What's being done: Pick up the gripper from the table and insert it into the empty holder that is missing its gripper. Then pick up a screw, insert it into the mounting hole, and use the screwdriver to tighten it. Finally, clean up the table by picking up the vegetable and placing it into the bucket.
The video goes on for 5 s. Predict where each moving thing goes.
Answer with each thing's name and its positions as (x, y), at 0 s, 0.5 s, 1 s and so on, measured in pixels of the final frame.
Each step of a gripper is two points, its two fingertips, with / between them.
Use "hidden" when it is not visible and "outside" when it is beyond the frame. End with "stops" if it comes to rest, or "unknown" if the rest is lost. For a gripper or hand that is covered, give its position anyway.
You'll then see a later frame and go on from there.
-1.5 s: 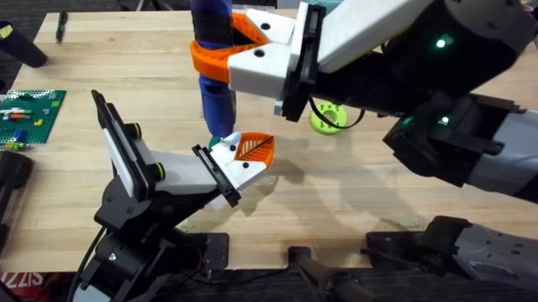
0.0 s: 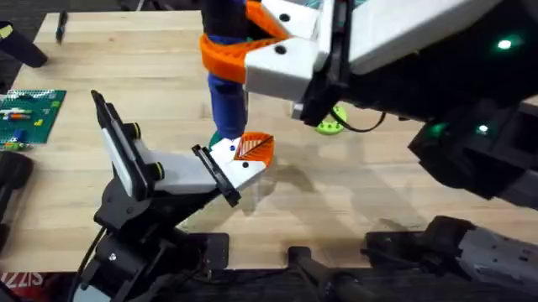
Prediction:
blue electric screwdriver: (226, 57) (222, 60) stops
right gripper: (202, 44)/(213, 11) (198, 50)/(208, 21) (198, 50)/(208, 22) (196, 57)/(205, 27) stops

